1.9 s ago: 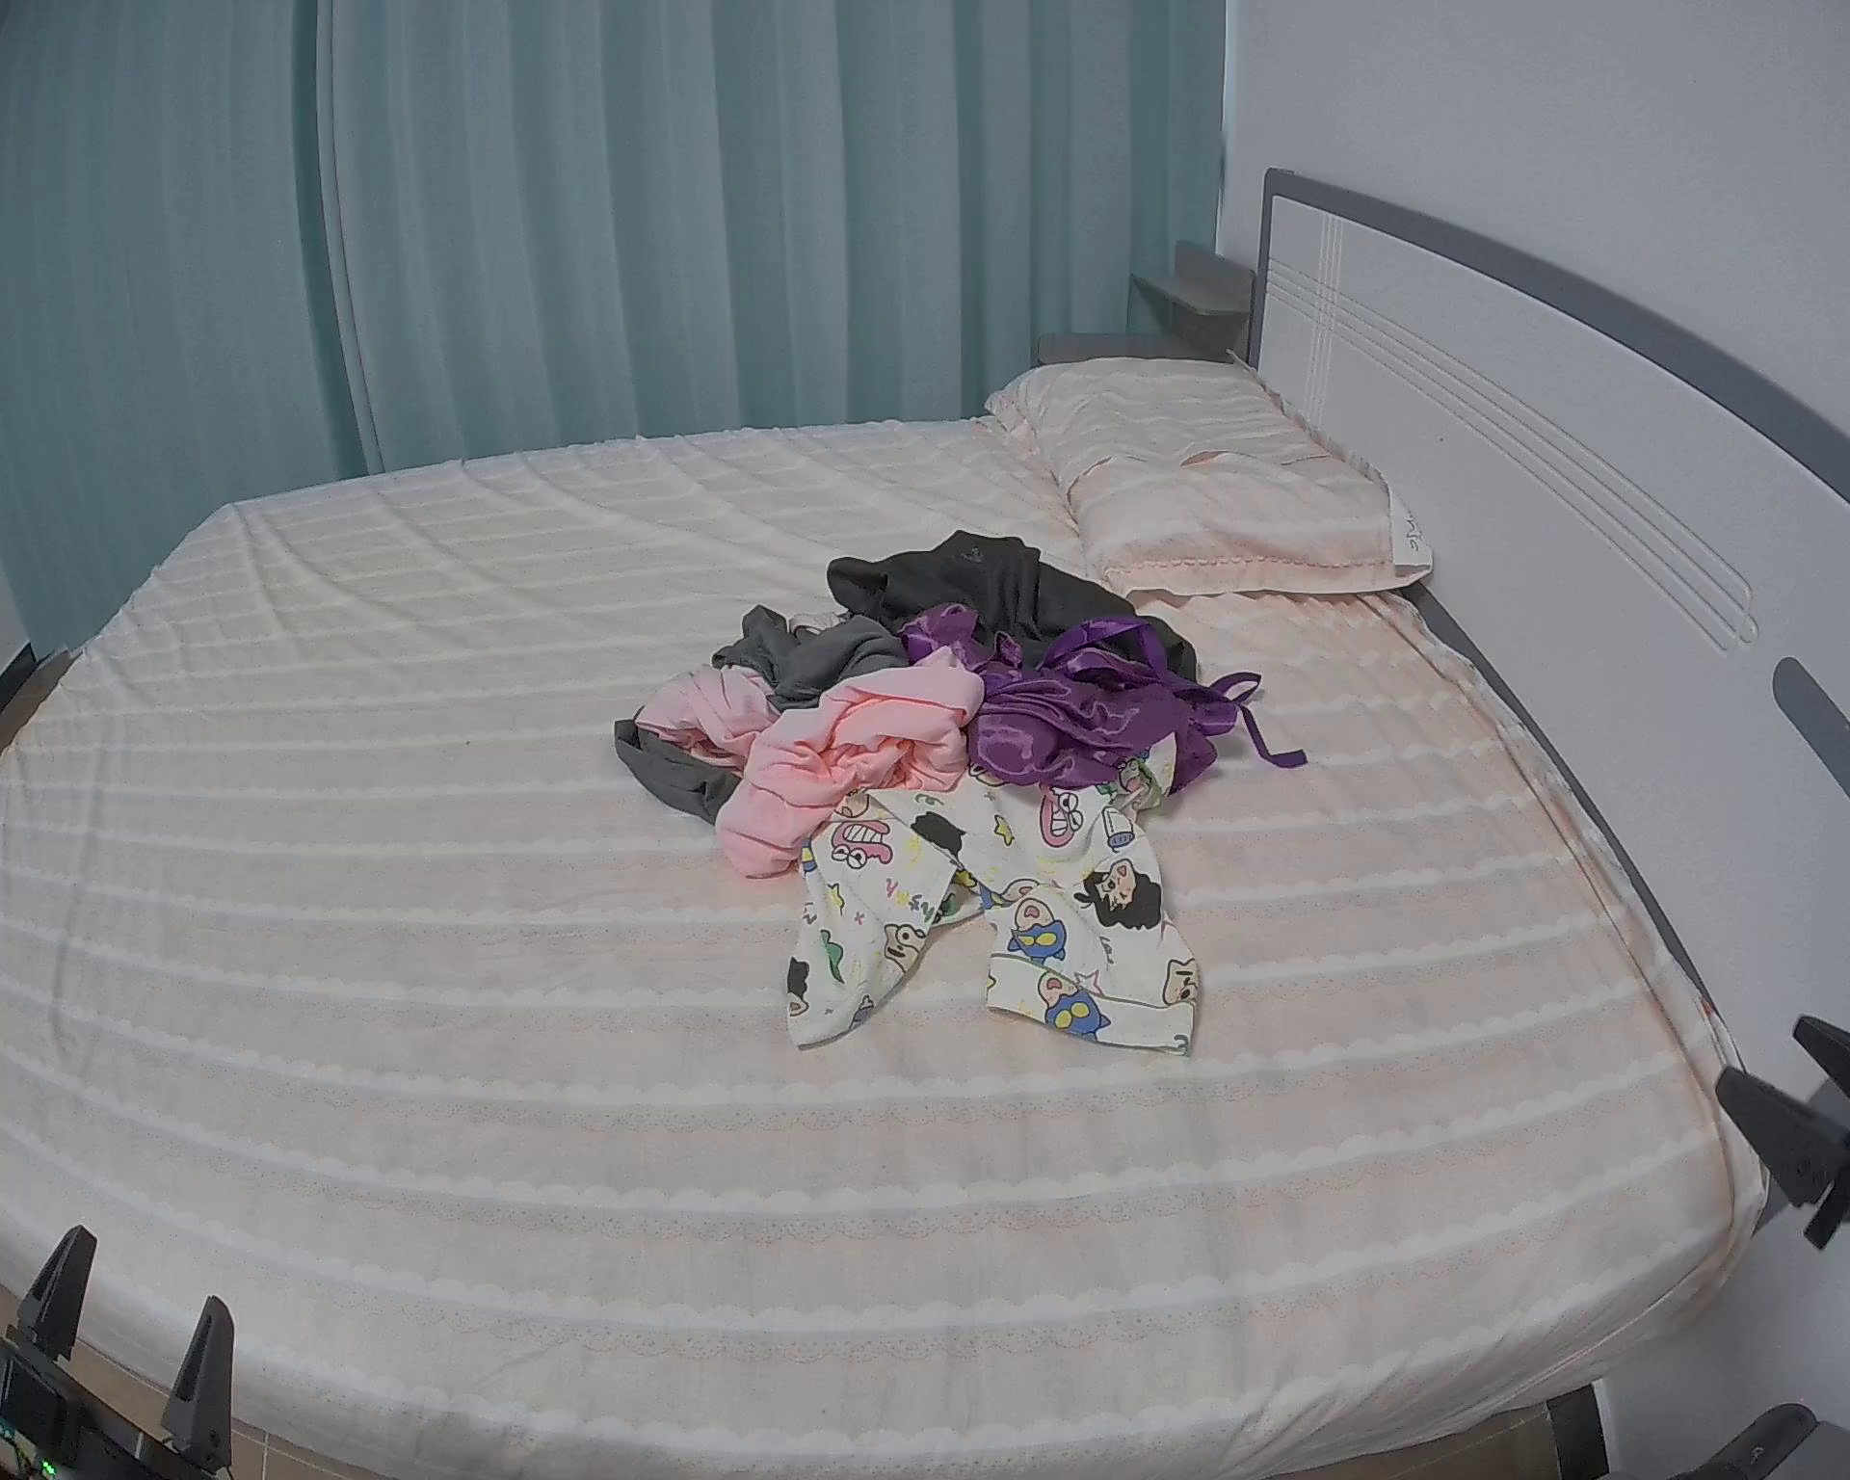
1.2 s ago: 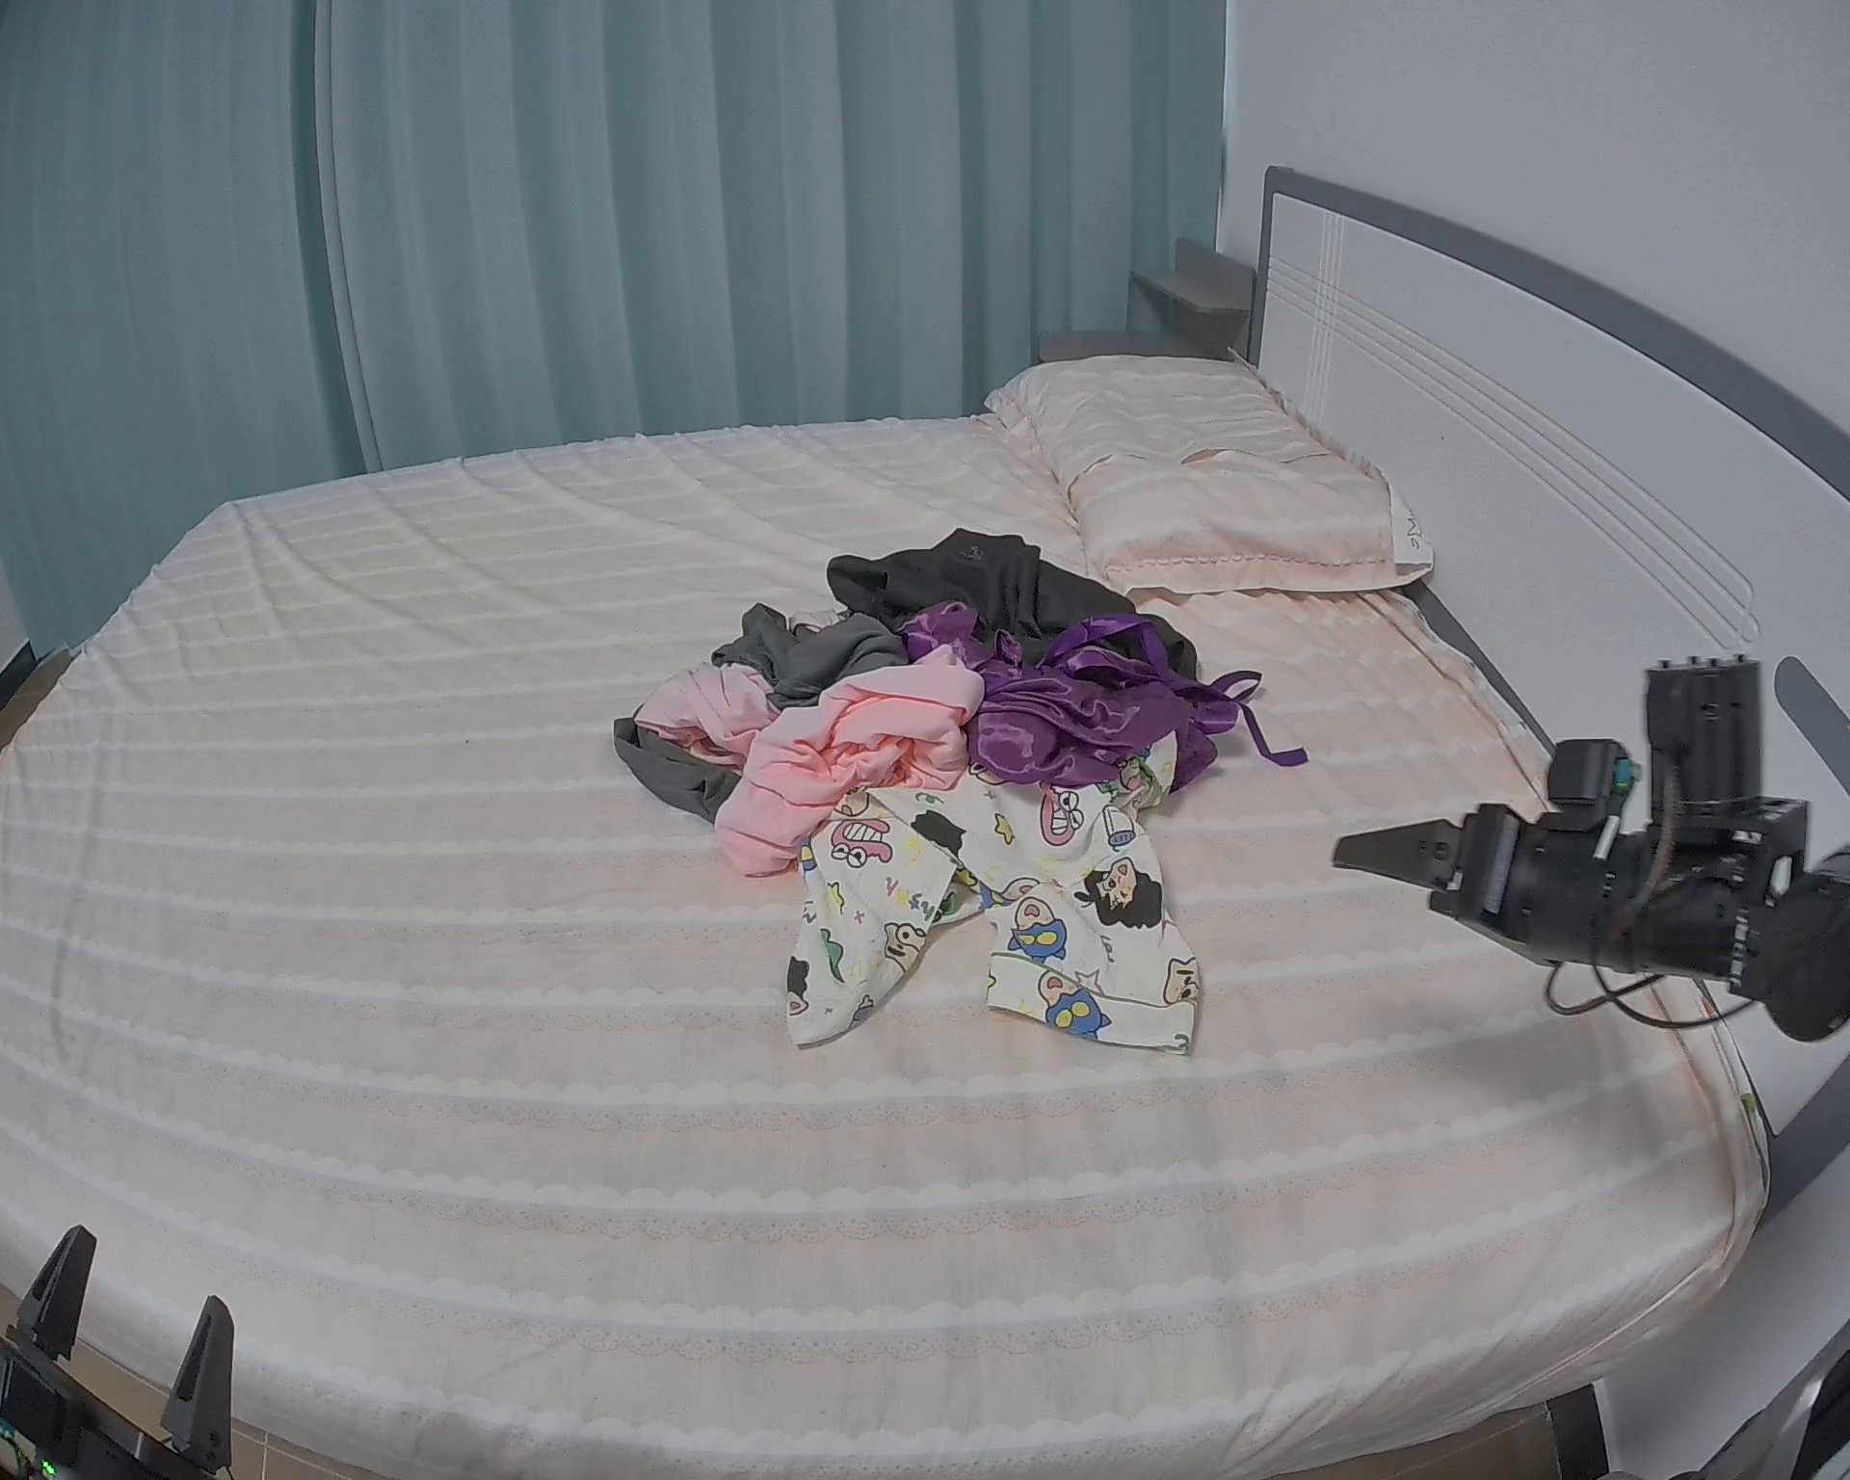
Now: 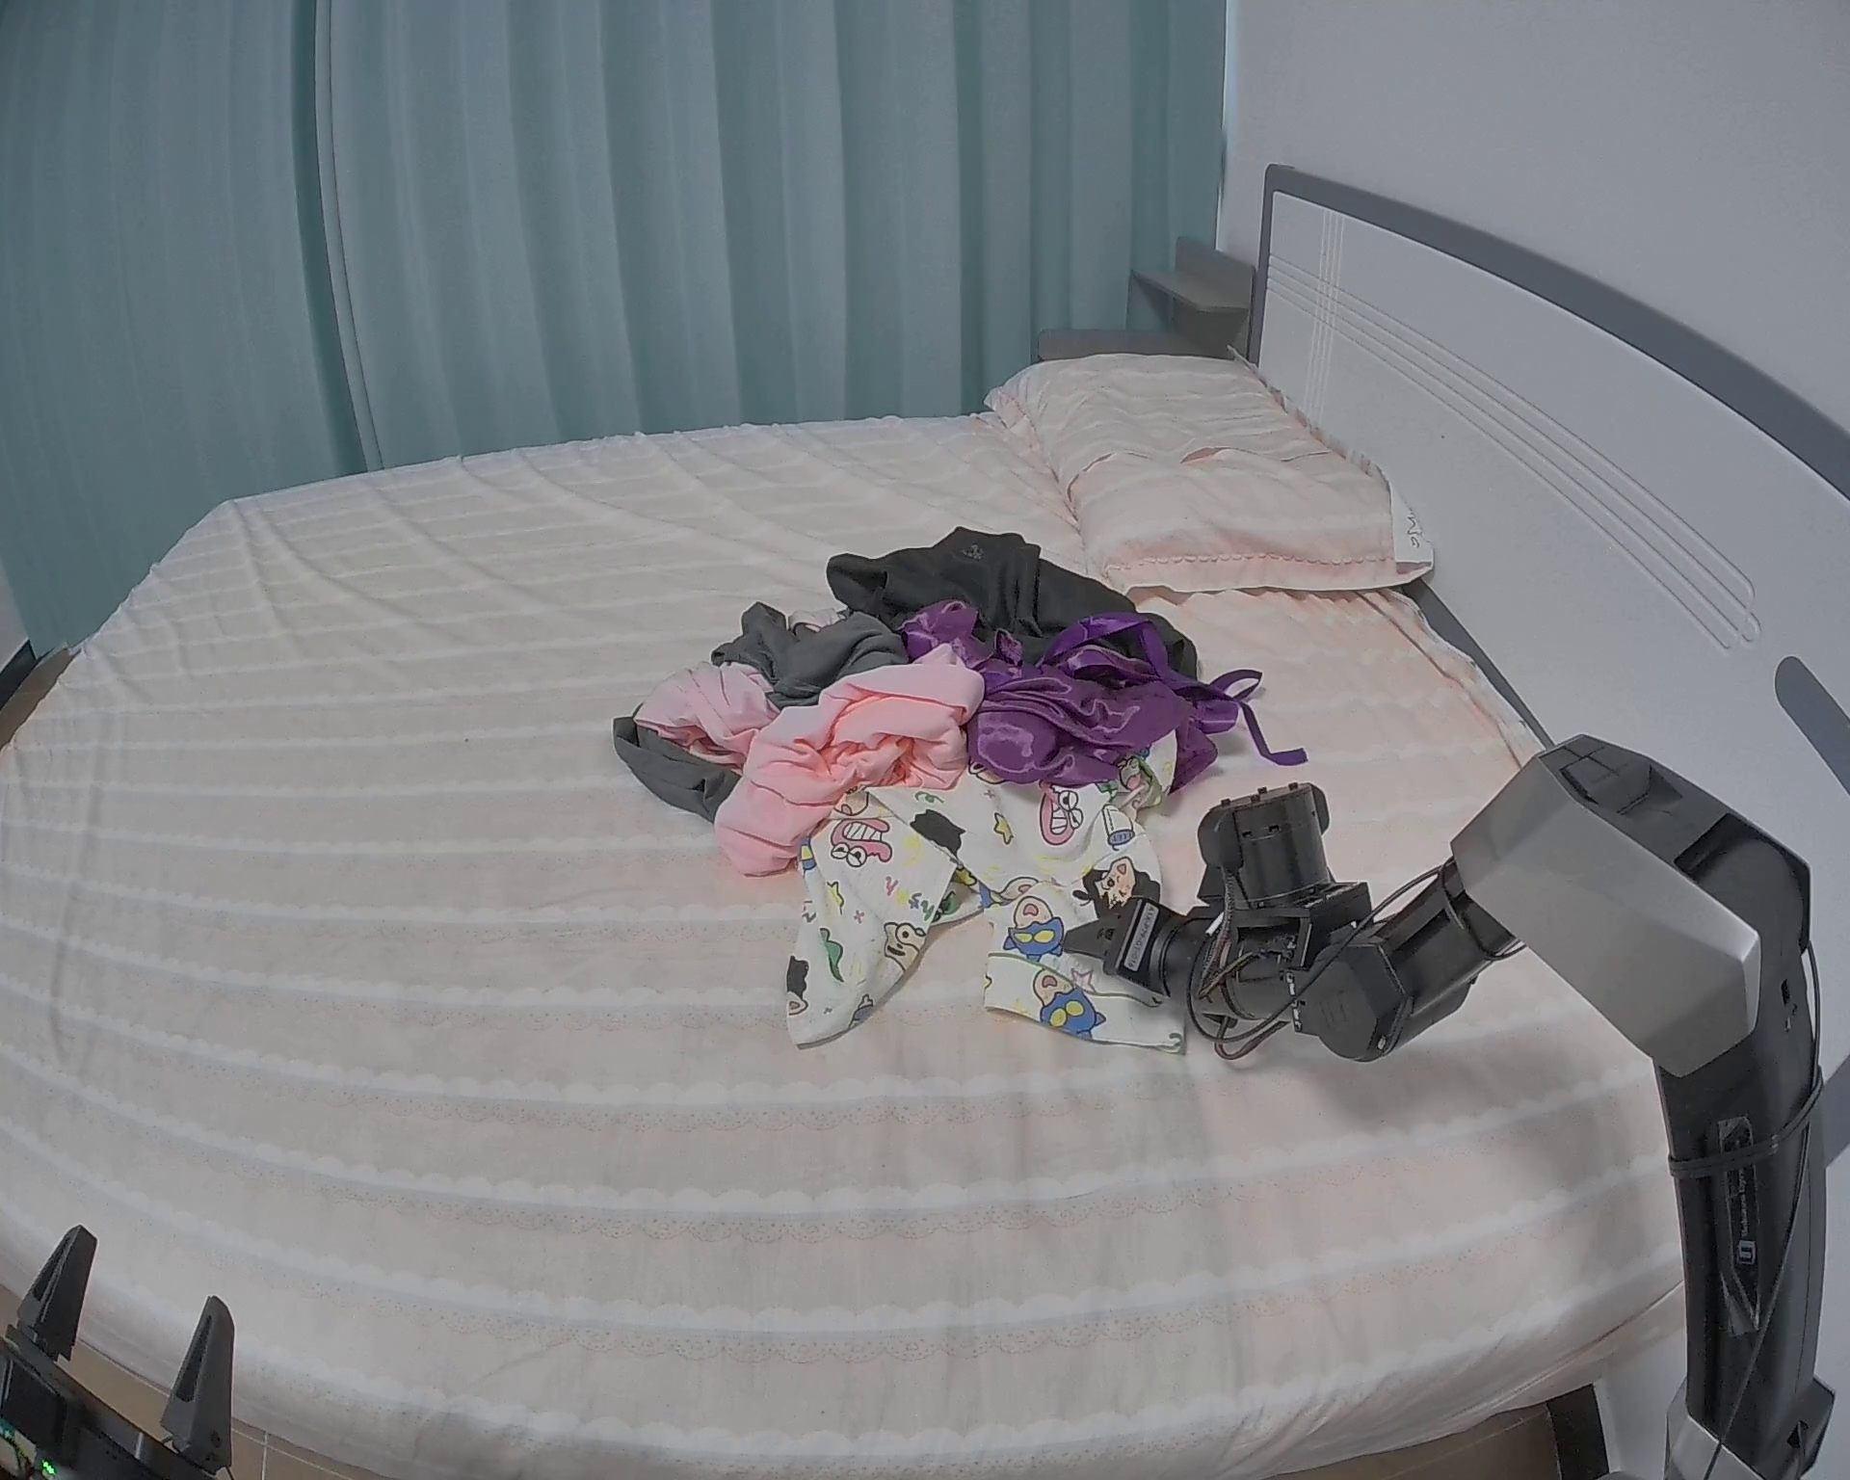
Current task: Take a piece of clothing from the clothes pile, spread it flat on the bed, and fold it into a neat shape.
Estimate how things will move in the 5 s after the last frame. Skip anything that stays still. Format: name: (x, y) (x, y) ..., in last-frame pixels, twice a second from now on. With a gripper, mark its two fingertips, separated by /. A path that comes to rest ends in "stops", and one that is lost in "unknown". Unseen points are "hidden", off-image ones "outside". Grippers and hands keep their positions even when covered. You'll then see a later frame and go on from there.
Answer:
white cartoon-print pajama shirt: (997, 882) (1003, 890) (1020, 905) (1047, 942) (1112, 994) (1156, 1018) (1164, 1013) (1182, 1044) (1218, 1068) (1236, 1036) (1226, 1004)
purple satin garment: (1084, 702) (1087, 711) (1090, 723) (1096, 739) (1105, 763) (1112, 776) (1113, 778) stops
pink garment: (838, 752) (838, 757) (838, 763) (838, 765) (843, 775) (844, 782) stops
robot's left gripper: (87, 1233)/(216, 1300) (87, 1233)/(216, 1300) (87, 1232)/(215, 1300) (85, 1229)/(218, 1302) (74, 1218)/(205, 1292) (151, 1111)/(282, 1231) (451, 1026)/(595, 1140) (806, 1103)/(970, 1186) (883, 1055)/(1049, 1096) (811, 1032)/(962, 1050) (861, 1062)/(871, 1062)
robot's right gripper: (1068, 941)/(1141, 978) (1129, 985)/(1135, 988) (1185, 1004)/(1191, 1007) (1201, 1076)/(1208, 1080) (1362, 1072)/(1364, 1076) (1454, 1047)/(1452, 1051) (1461, 1017)/(1459, 1021) (1430, 1046)/(1427, 1050) (1521, 976)/(1511, 980) (1565, 827)/(1556, 834) (1537, 784)/(1531, 791)

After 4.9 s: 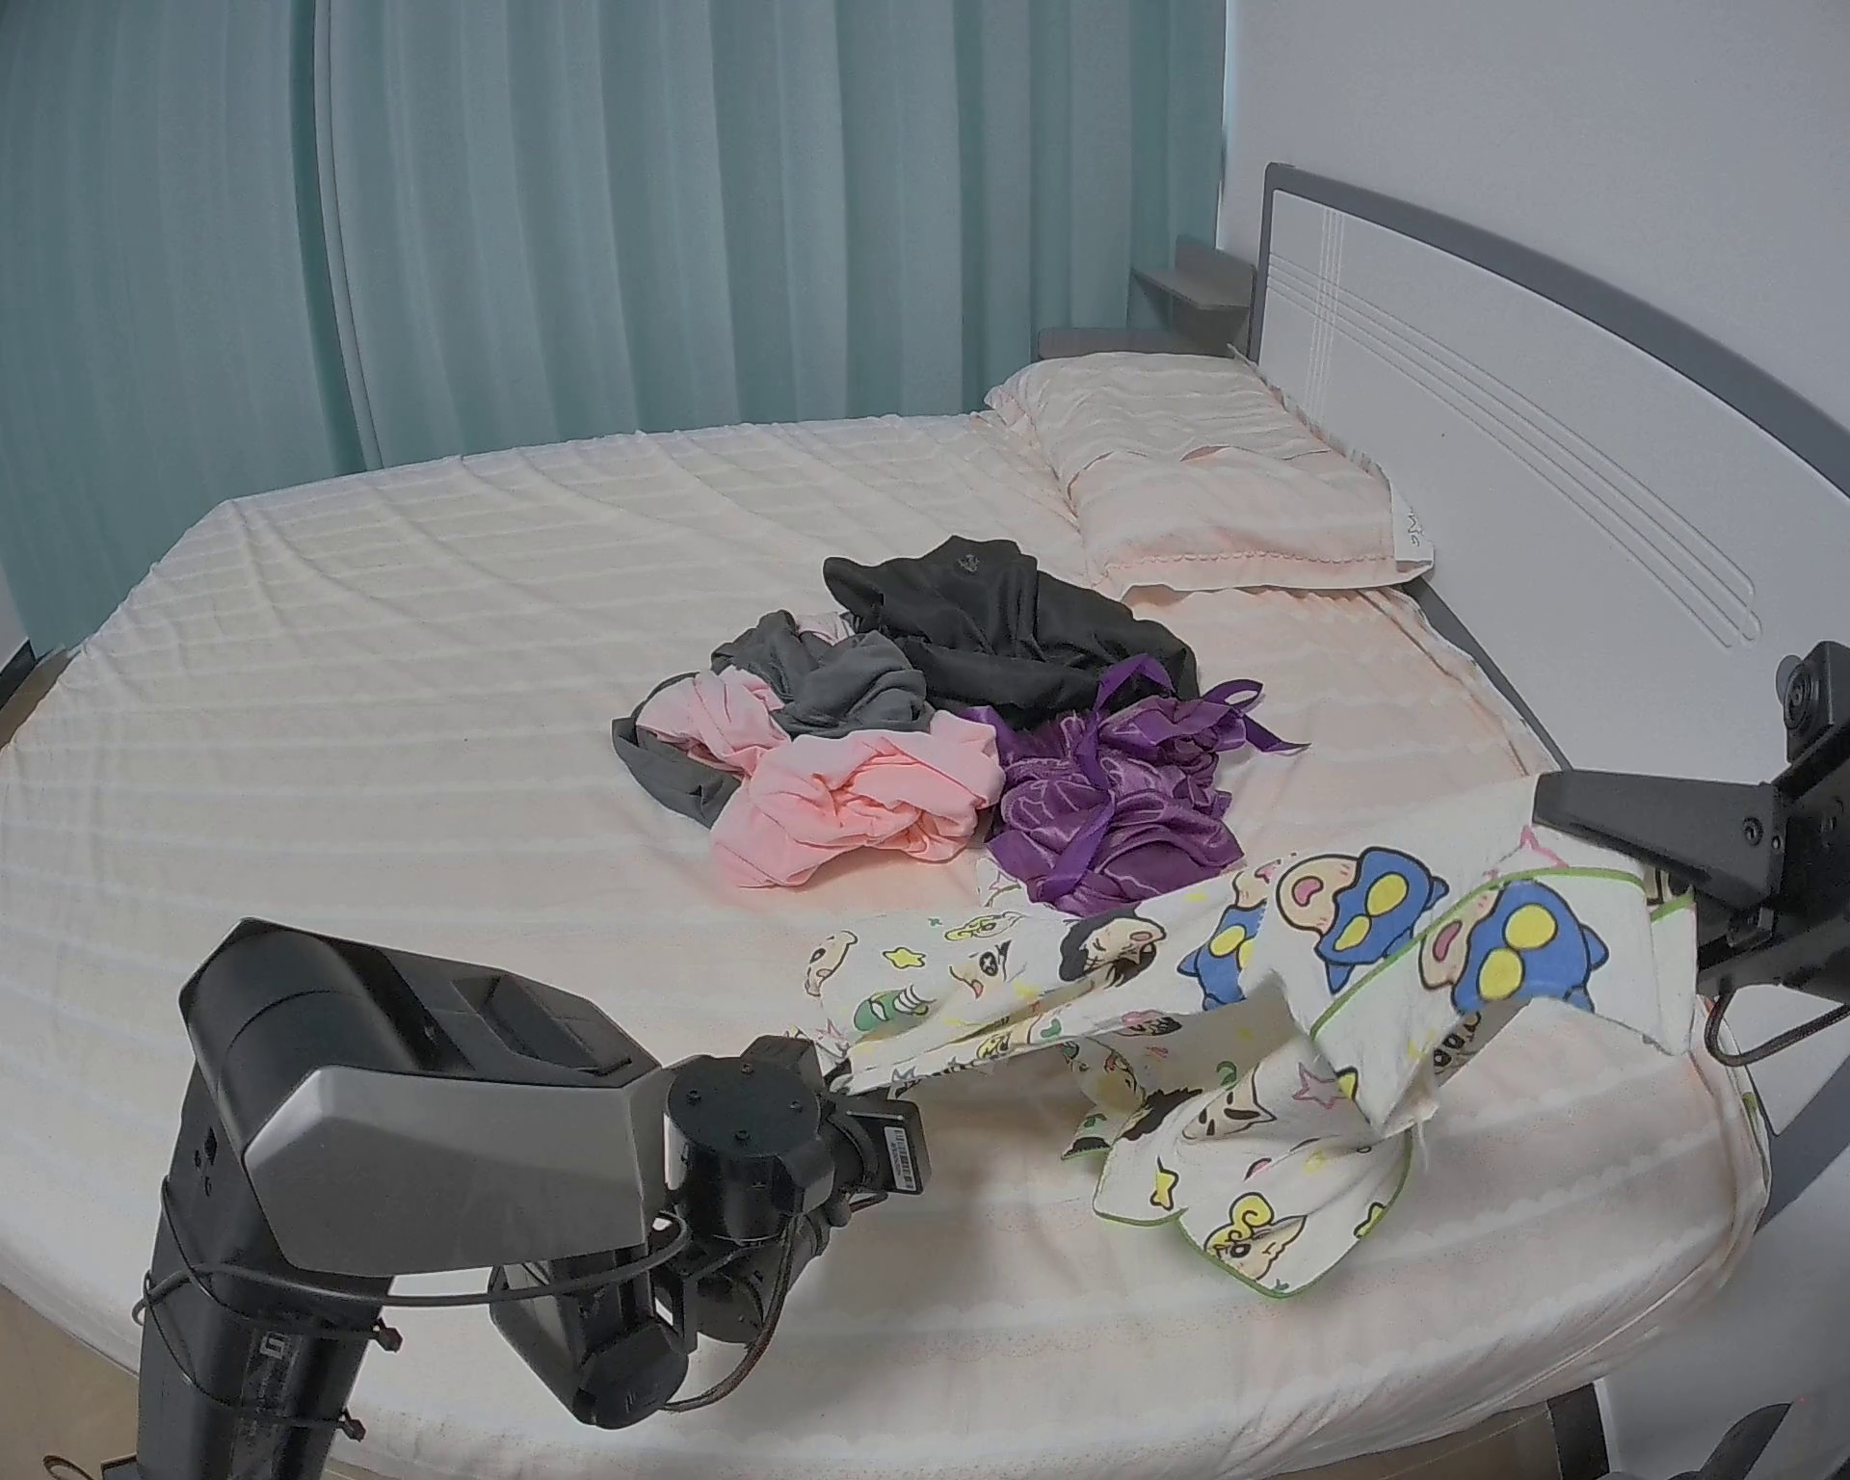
white cartoon-print pajama shirt: (1243, 1017) (1160, 951) (1078, 885) (1013, 862) (1017, 1012) (1026, 1017) (1026, 997) (1020, 991) (997, 989) (986, 991) (977, 989)
purple satin garment: (1113, 792) (1113, 792) (1113, 792) (1113, 792) (1113, 792) (1110, 783) (1104, 752) (1116, 749) (1202, 752) (1309, 755) (1411, 752)
pink garment: (847, 792) (847, 792) (847, 792) (847, 792) (847, 792) (847, 783) (853, 740) (864, 734) (960, 734) (1072, 734) (1179, 737)
robot's left gripper: (870, 1051)/(880, 1052) (795, 1041)/(806, 1042) (654, 762)/(667, 761) (538, 768)/(551, 765) (574, 932)/(585, 930) (590, 958)/(602, 957) (596, 981)/(608, 981) (583, 962)/(595, 961) (542, 924)/(554, 922) (515, 897)/(526, 895) (485, 869)/(496, 866)
robot's right gripper: (1545, 784)/(1539, 792) (1484, 772)/(1484, 780) (1427, 586)/(1430, 594) (1397, 577)/(1400, 586) (1337, 727)/(1341, 735) (1332, 753)/(1335, 761) (1331, 756)/(1335, 763) (1330, 752)/(1333, 759) (1328, 722)/(1331, 730) (1313, 703)/(1317, 711) (1311, 679)/(1314, 688)

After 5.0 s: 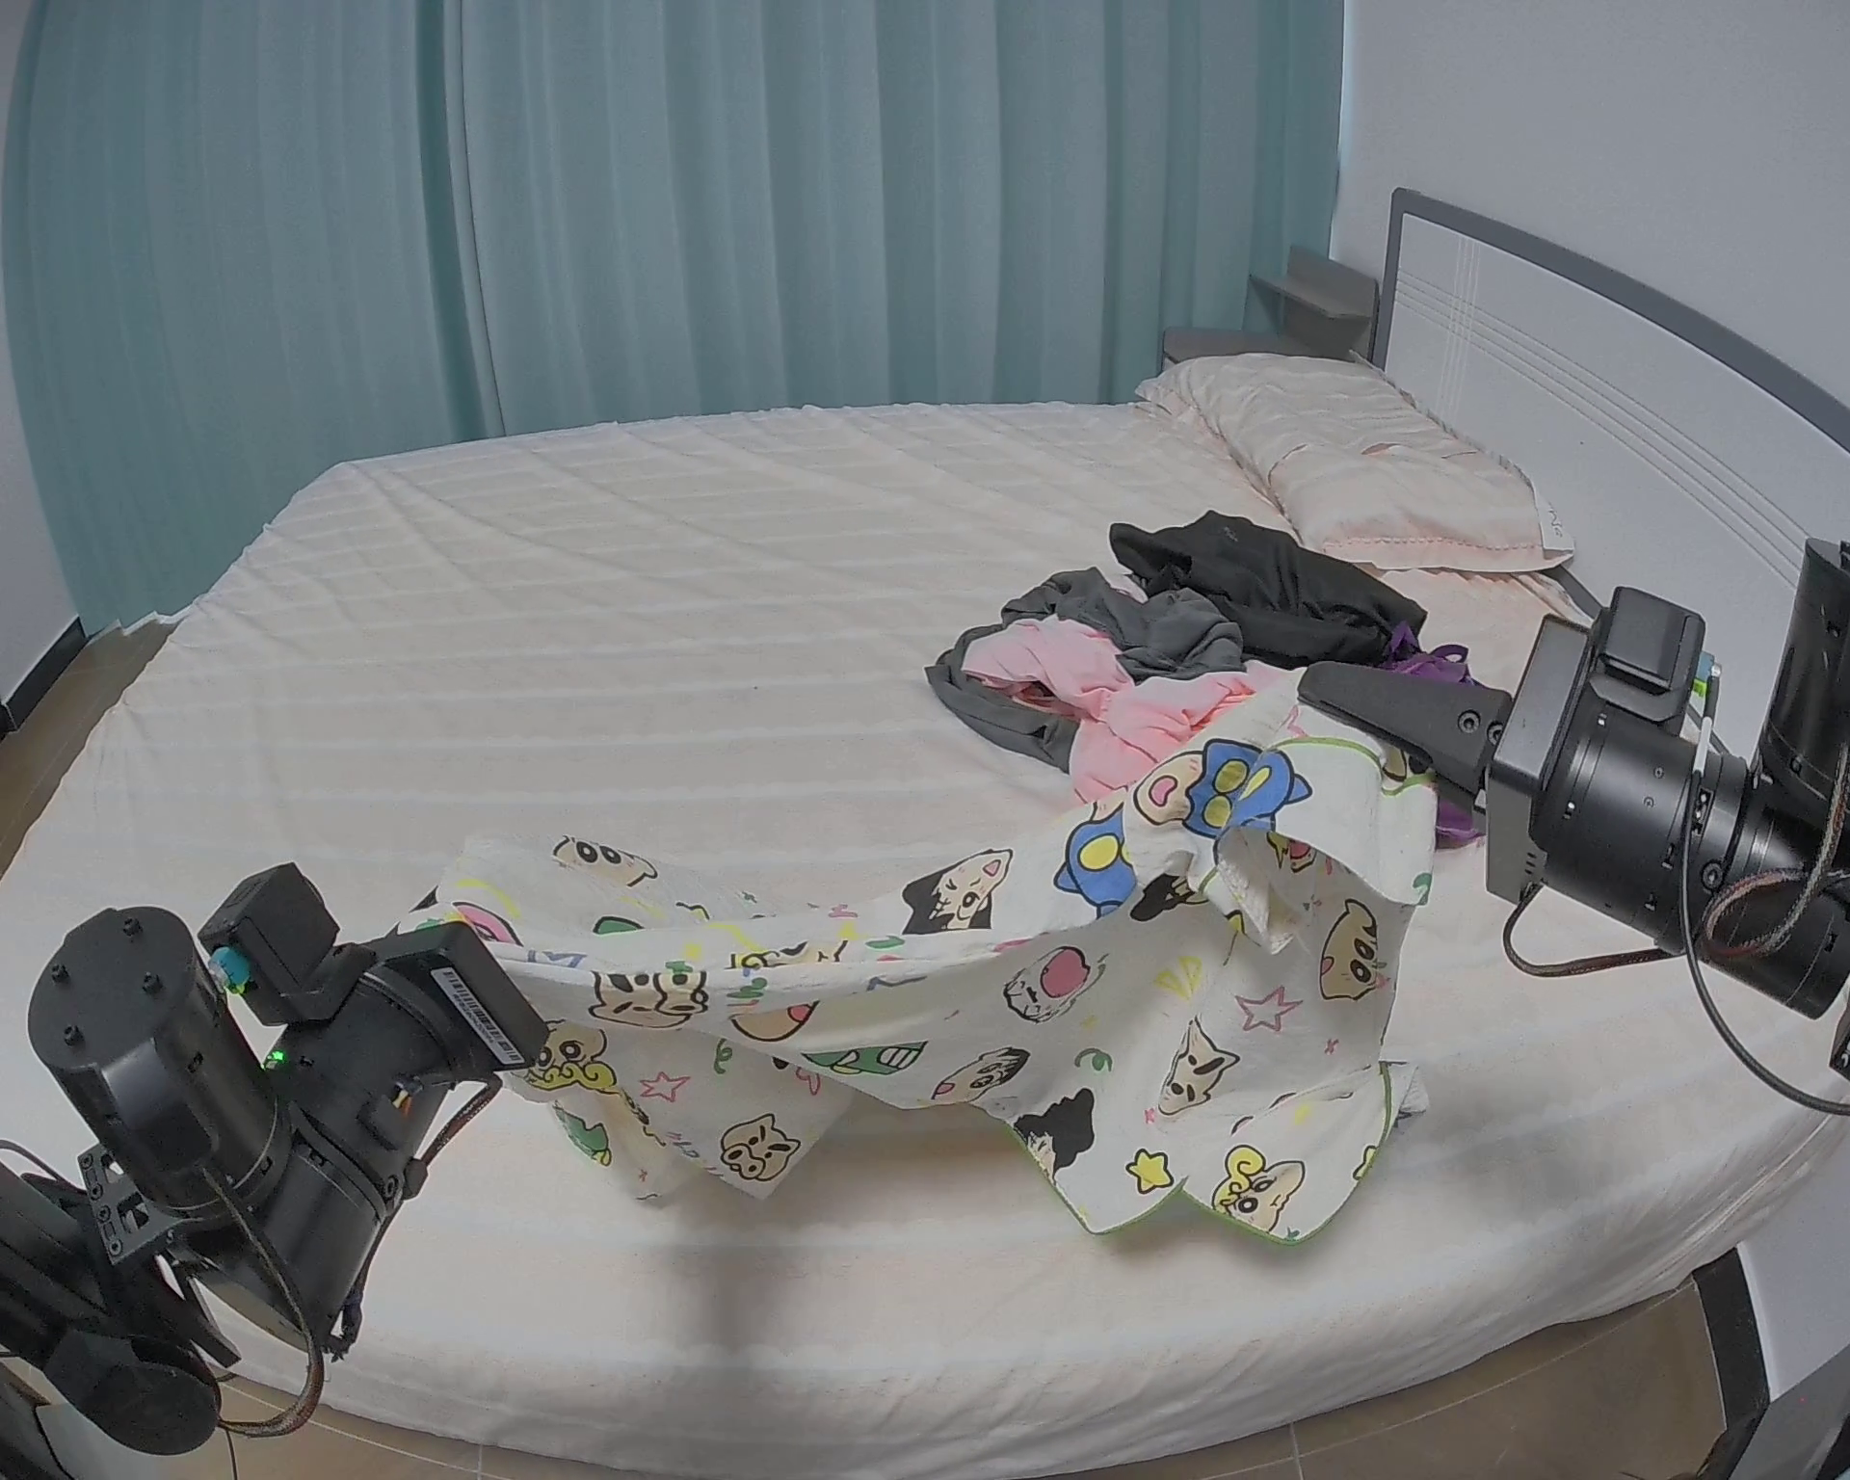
white cartoon-print pajama shirt: (977, 989) (974, 980) (977, 986) (985, 992) (993, 999) (1002, 963) (1010, 884) (1004, 897) (997, 910) (973, 994) (949, 1034)
purple satin garment: (1411, 752) (1486, 760) (1549, 766) (1542, 730) (1534, 695) (1528, 674) (1529, 679) (1545, 708) (1561, 737) (1589, 772) (1596, 778)
pink garment: (1179, 737) (1281, 743) (1373, 746) (1373, 712) (1373, 679) (1373, 659) hidden hidden (1405, 705) (1428, 747) (1434, 757)
robot's left gripper: (485, 869)/(496, 866) (476, 862)/(487, 858) (475, 869)/(486, 866) (481, 881)/(492, 878) (463, 905)/(475, 902) (344, 807)/(352, 802) (314, 695)/(323, 690) (469, 679)/(480, 674) (553, 728)/(564, 724) (600, 828)/(611, 825) (544, 844)/(670, 795)
robot's right gripper: (1311, 679)/(1314, 688) (1318, 656)/(1321, 665) (1318, 664)/(1321, 673) (1326, 715)/(1329, 723) (1380, 766)/(1382, 773) (1735, 640)/(1724, 648) (1671, 400)/(1665, 411) (1442, 335)/(1443, 344) (1340, 418)/(1342, 427) (1261, 570)/(1265, 577) (1201, 596)/(1253, 669)

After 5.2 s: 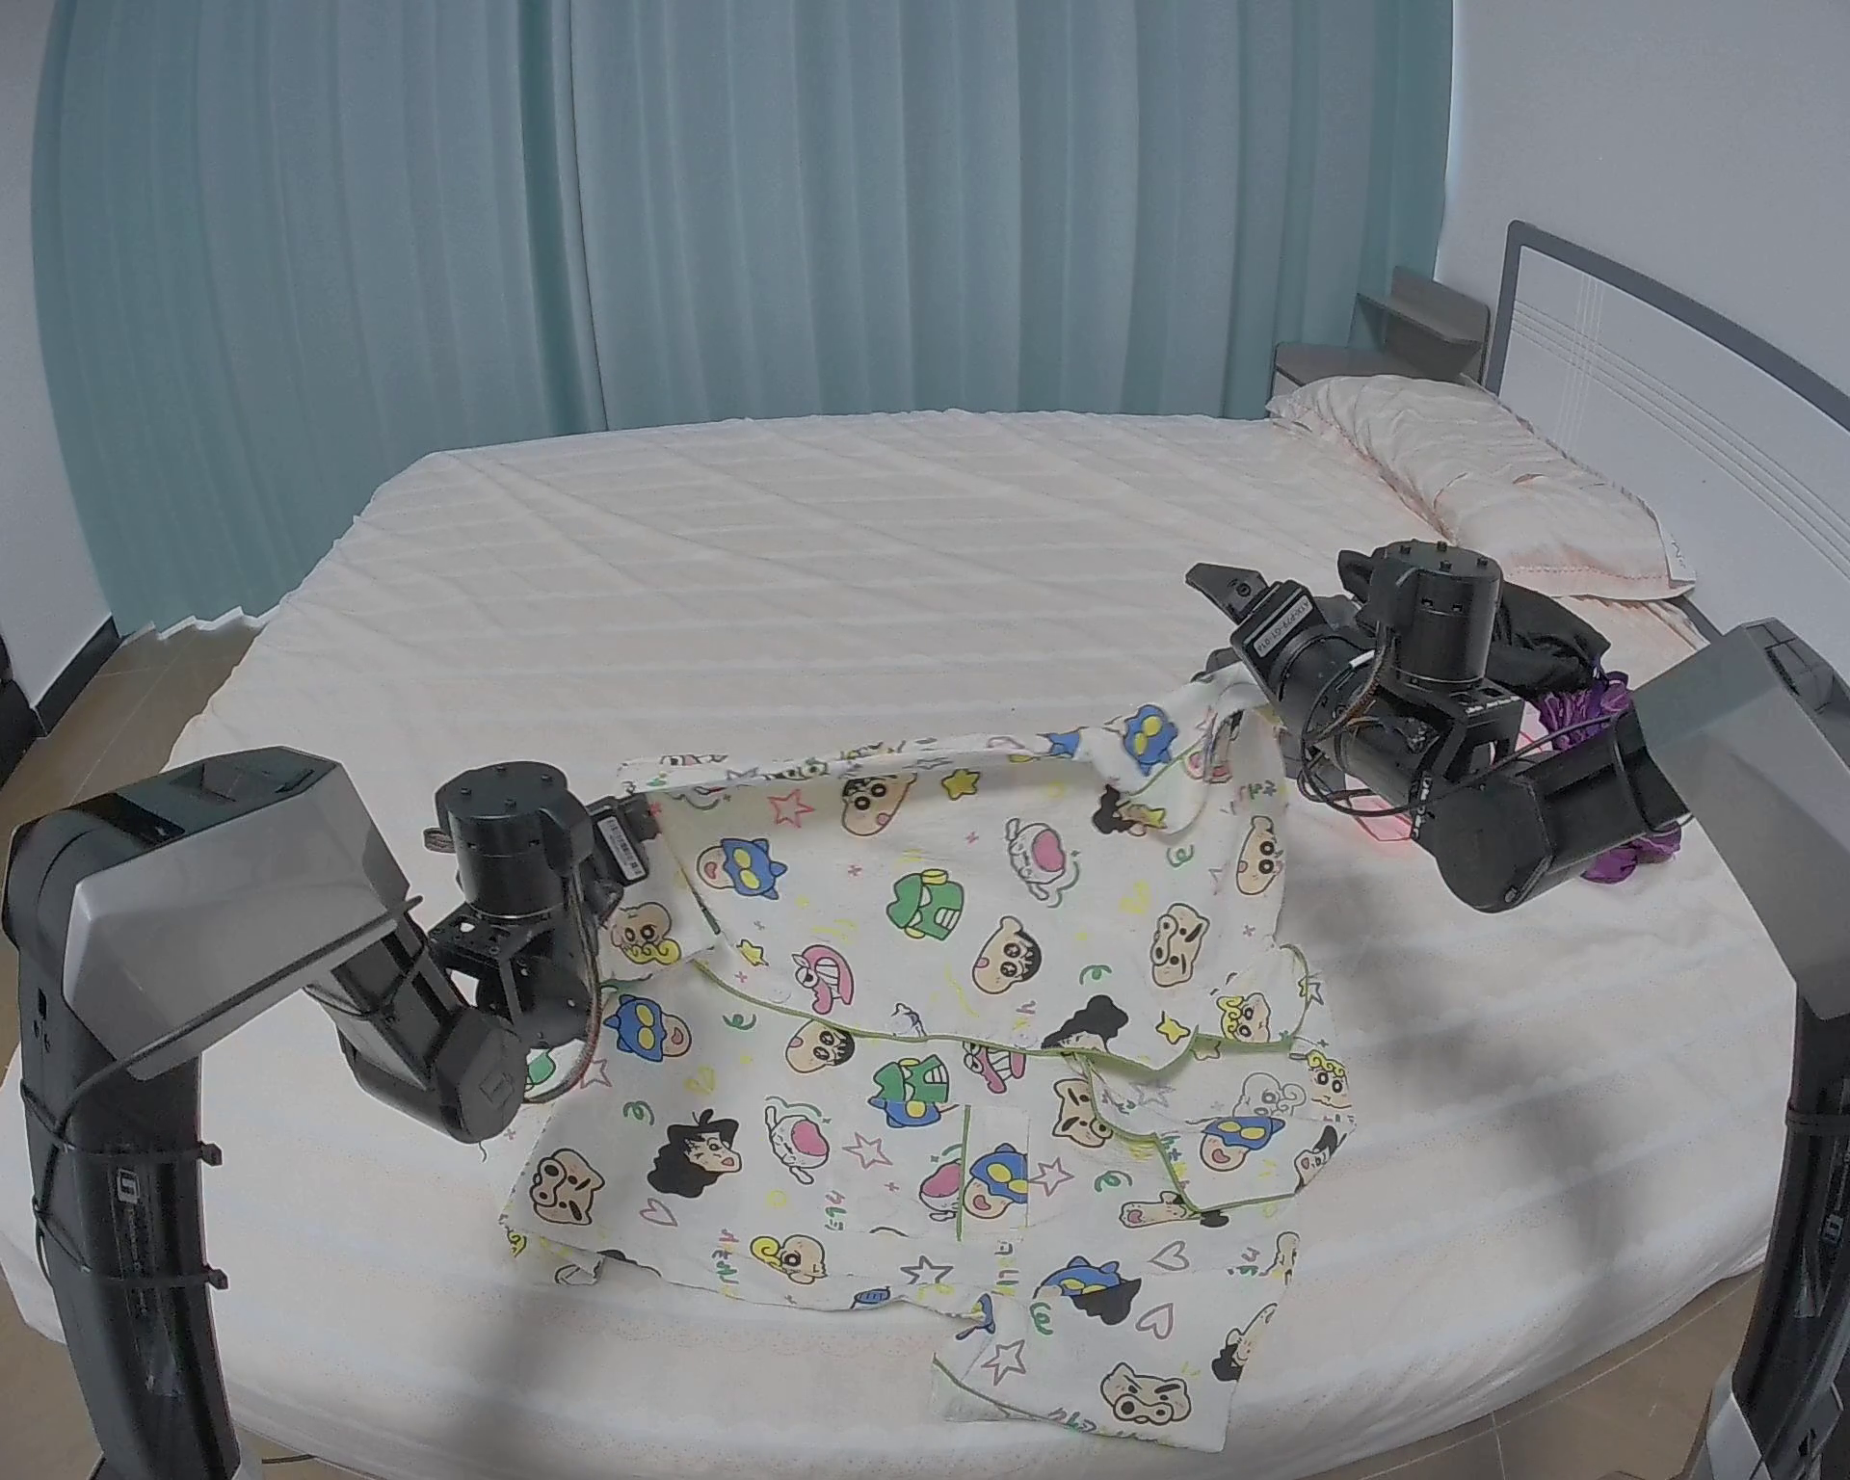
white cartoon-print pajama shirt: (939, 1041) (925, 1070) (914, 1064) (914, 1071) (914, 1077) (914, 1078) (914, 1078) (914, 1078) (922, 1078) (969, 1083) (1016, 1088)
robot's left gripper: (500, 837)/(621, 782) (452, 824)/(571, 786) (457, 768)/(575, 733) (526, 861)/(640, 814) (520, 801)/(609, 697) (509, 849)/(596, 744) (440, 993)/(516, 859) (422, 1004)/(483, 854) (425, 1031)/(487, 884) (438, 1066)/(504, 923) (477, 1114)/(554, 980)
robot's right gripper: (1201, 579)/(1268, 680) (1209, 652)/(1279, 748) (1234, 782)/(1309, 869) (1263, 838)/(1340, 918) (1268, 895)/(1349, 966) (1271, 951)/(1356, 1011) (1277, 1011)/(1361, 1065) (1254, 1021)/(1332, 1071) (1344, 1041)/(1348, 1044) (1450, 1013)/(1454, 1017) (1504, 1001)/(1510, 1007)

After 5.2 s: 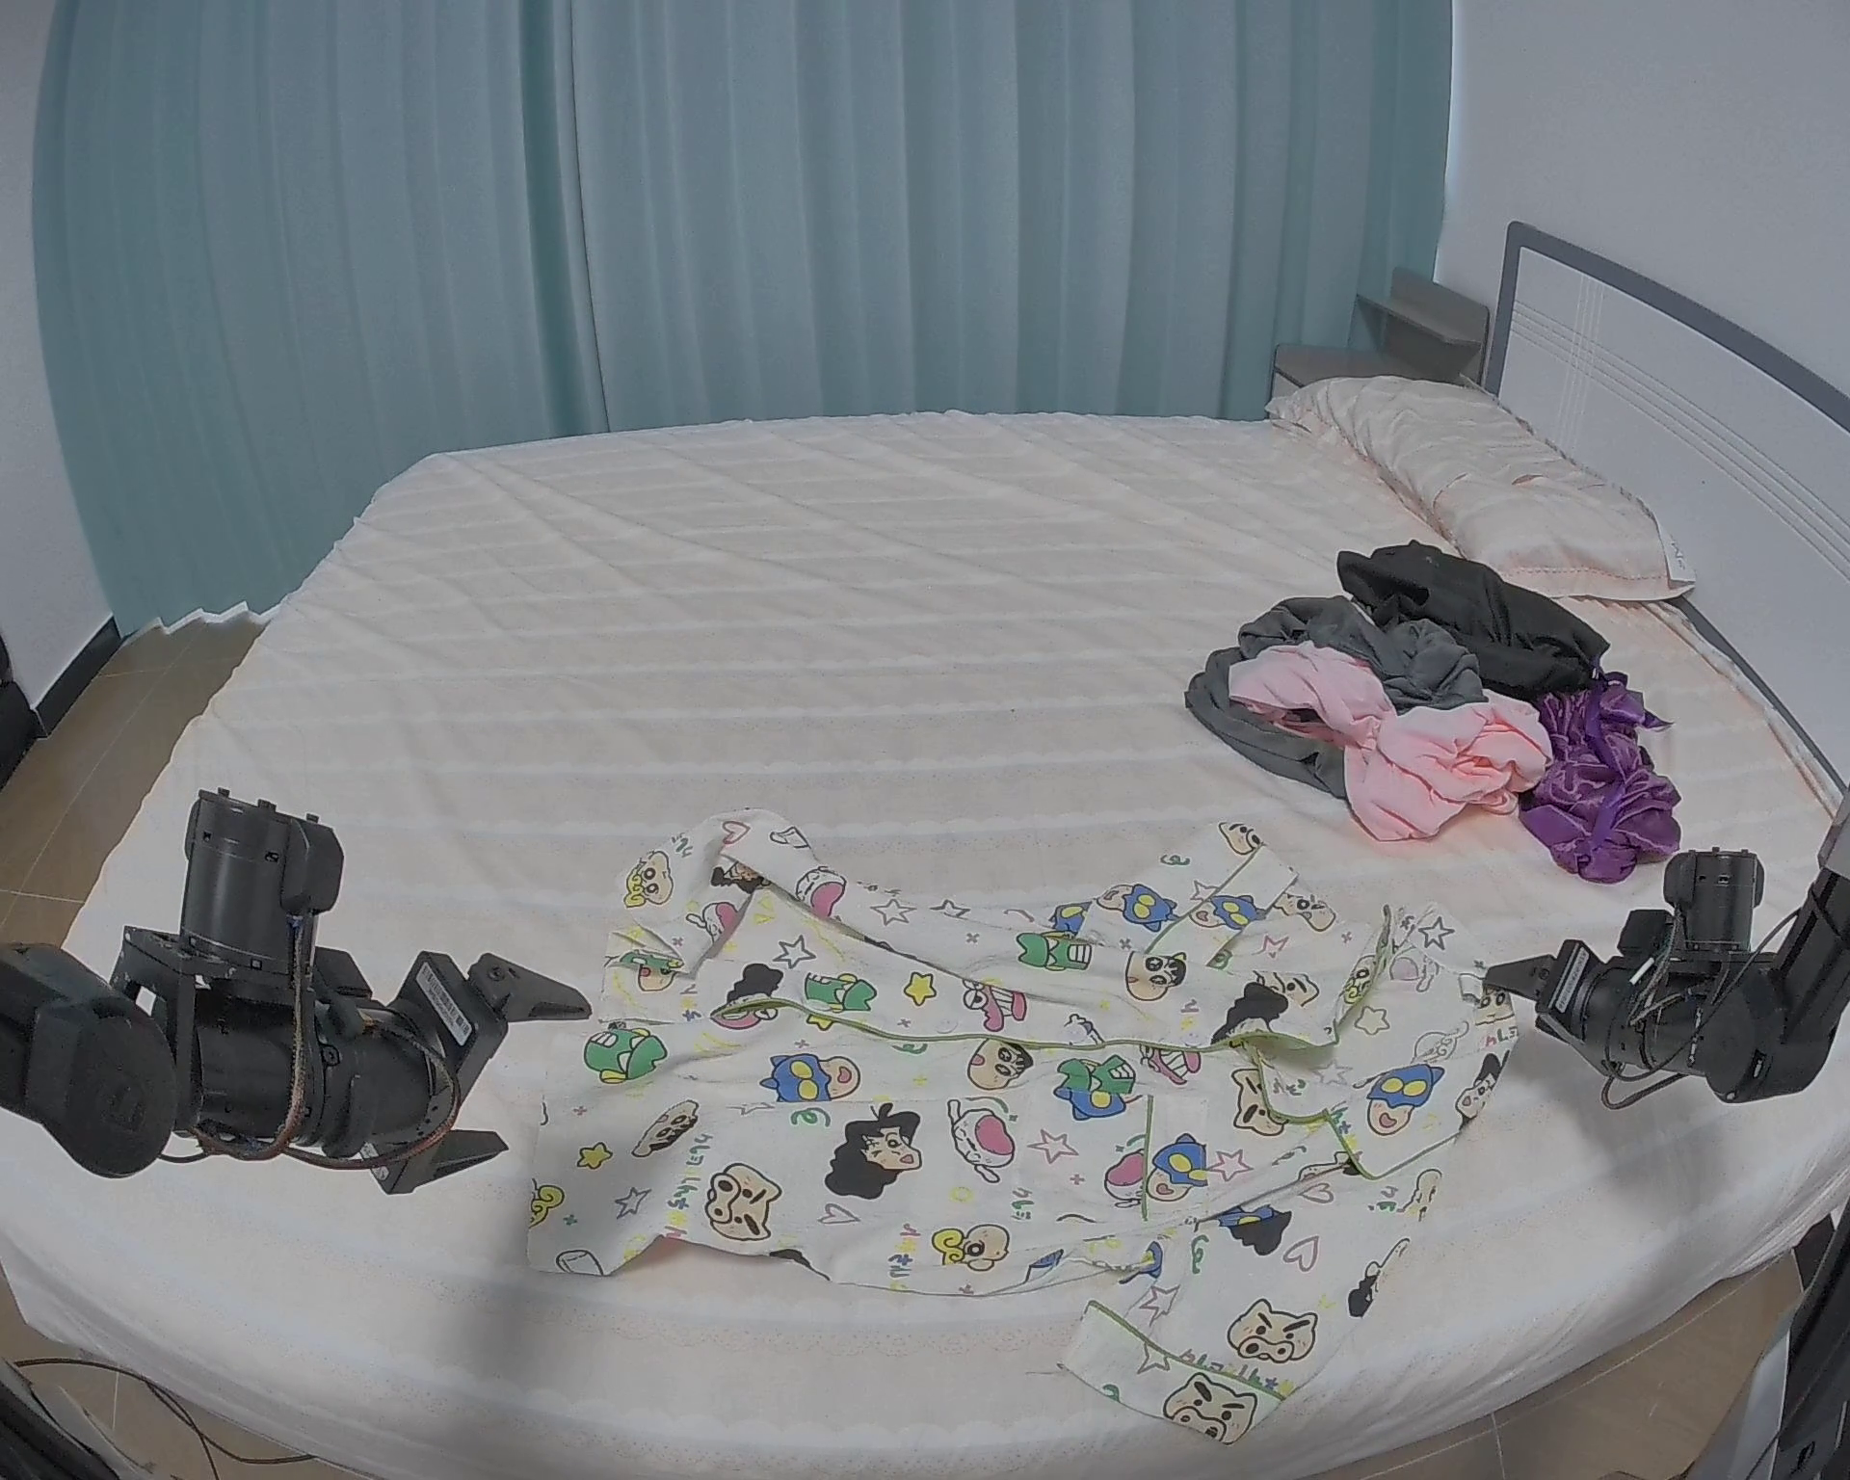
white cartoon-print pajama shirt: (1035, 1090) (1035, 1090) (1035, 1090) (1035, 1090) (1035, 1090) (1035, 1090) (1035, 1090) (1035, 1090) (1033, 1074) (1032, 1053) (1031, 1046)
robot's left gripper: (497, 1138)/(580, 1009) (508, 1154)/(594, 1028) (510, 1155)/(597, 1029) (509, 1155)/(596, 1029) (509, 1153)/(595, 1027) (509, 1155)/(596, 1030) (517, 1230)/(622, 1133) (556, 1270)/(664, 1182) (538, 1281)/(649, 1196) (534, 1252)/(632, 1156) (572, 1198)/(599, 1166)
robot's right gripper: (1493, 977)/(1540, 1020) (1482, 919)/(1545, 988) (1344, 926)/(1405, 1015) (1277, 852)/(1337, 940) (1238, 848)/(1303, 929) (1298, 783)/(1358, 871) (1347, 881)/(1412, 973) (1377, 969)/(1444, 1059) (1368, 1017)/(1440, 1103) (1359, 1046)/(1433, 1128) (1315, 1139)/(1401, 1206)

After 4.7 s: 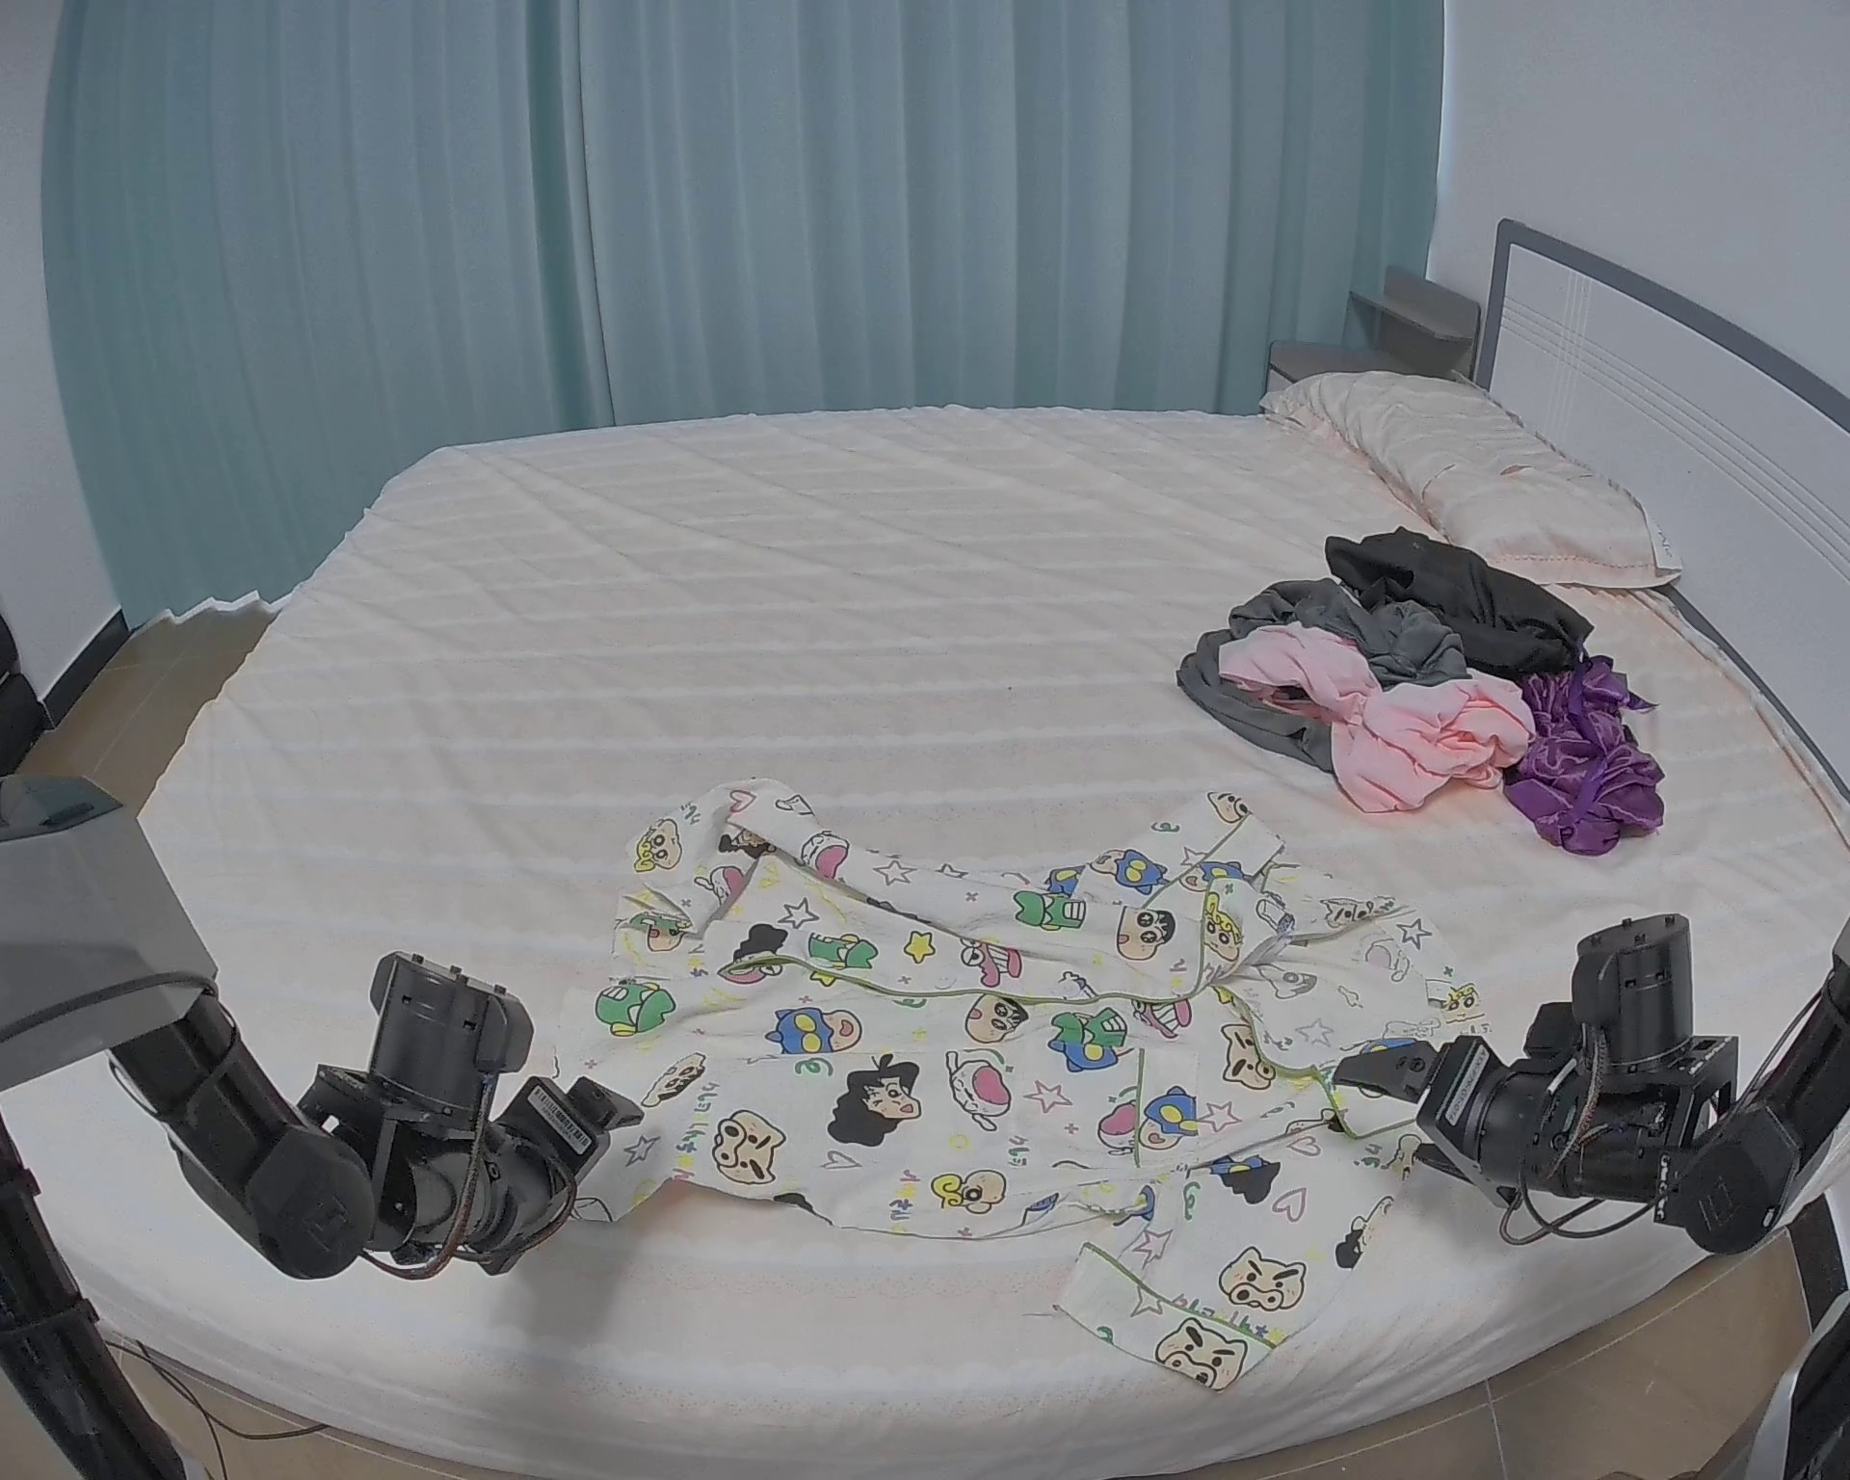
white cartoon-print pajama shirt: (1032, 1046) (1030, 1046) (1029, 1047) (1029, 1049) (1029, 1055) (1015, 1083) (1005, 1116) (1001, 1133) stops
robot's left gripper: (546, 1222)/(633, 1117) (578, 1188)/(583, 1182) (540, 1179)/(546, 1173) (538, 1175)/(544, 1170) (530, 1194)/(537, 1189) (520, 1285)/(527, 1281) (511, 1379)/(519, 1377) (500, 1401)/(512, 1399) (429, 1391)/(561, 1354) (394, 1267)/(510, 1199) (408, 1183)/(522, 1100)
robot's right gripper: (1343, 1069)/(1421, 1147) (1290, 1185)/(1383, 1244) (1202, 1289)/(1312, 1324) (1213, 1318)/(1249, 1330) (1309, 1346)/(1316, 1348) (1400, 1366)/(1408, 1367) (1428, 1394)/(1436, 1394) (1431, 1407)/(1439, 1406) (1438, 1382)/(1446, 1381) (1467, 1327)/(1474, 1328) (1426, 1371)/(1539, 1366)

